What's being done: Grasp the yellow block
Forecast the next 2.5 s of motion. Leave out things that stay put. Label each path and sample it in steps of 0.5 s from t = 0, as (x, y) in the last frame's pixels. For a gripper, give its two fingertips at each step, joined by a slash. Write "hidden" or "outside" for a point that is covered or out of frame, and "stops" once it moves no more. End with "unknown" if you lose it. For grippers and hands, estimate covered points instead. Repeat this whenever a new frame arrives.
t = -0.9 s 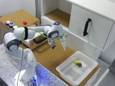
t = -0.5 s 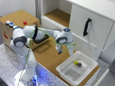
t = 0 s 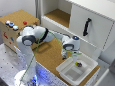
yellow block: (76, 63) (76, 63) (76, 63) (76, 61) (73, 57) (71, 53)
white robot gripper: (75, 64)/(75, 60) (74, 65)/(76, 61) (74, 65)/(77, 61) (73, 64)/(76, 60) (71, 61)/(74, 56) (69, 57)/(71, 53)

